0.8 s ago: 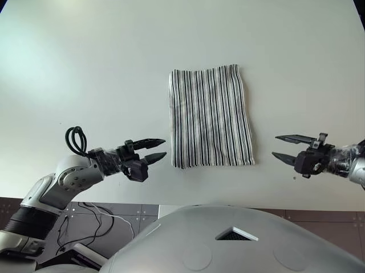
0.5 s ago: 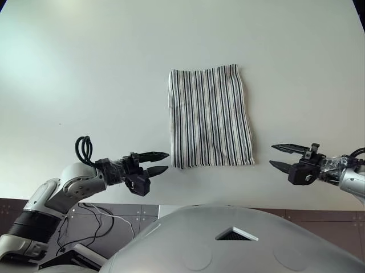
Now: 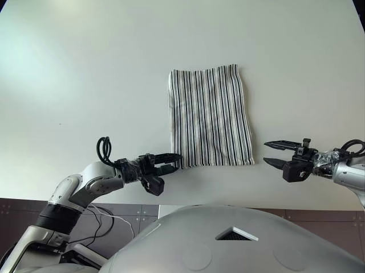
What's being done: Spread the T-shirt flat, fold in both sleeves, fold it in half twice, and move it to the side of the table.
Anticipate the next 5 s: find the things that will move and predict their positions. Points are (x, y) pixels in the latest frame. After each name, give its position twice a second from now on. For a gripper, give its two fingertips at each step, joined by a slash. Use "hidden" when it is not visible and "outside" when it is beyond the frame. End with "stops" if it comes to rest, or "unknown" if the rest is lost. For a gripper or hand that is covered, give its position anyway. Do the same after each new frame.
black and white striped T-shirt: (210, 118) (210, 118) (210, 118) (210, 117) (221, 134) (229, 122) (238, 111) (241, 113) (246, 95) (283, 92) (328, 94)
left gripper: (182, 156)/(179, 168) (182, 159)/(181, 164) (184, 161)/(182, 163) (184, 157)/(182, 160) (184, 161)/(182, 165) (194, 116)/(193, 119) (193, 63)/(195, 67) (183, 54)/(188, 60) (189, 51)/(194, 57) (173, 61)/(179, 66) (151, 76)/(158, 78)
right gripper: (263, 144)/(263, 158) (249, 138)/(253, 152) (239, 133)/(243, 143) (232, 142)/(234, 144) (243, 152)/(245, 154) (252, 121)/(253, 123) (264, 99)/(263, 101) (278, 75)/(274, 81) (255, 84)/(252, 89) (262, 81)/(257, 84) (278, 71)/(271, 73)

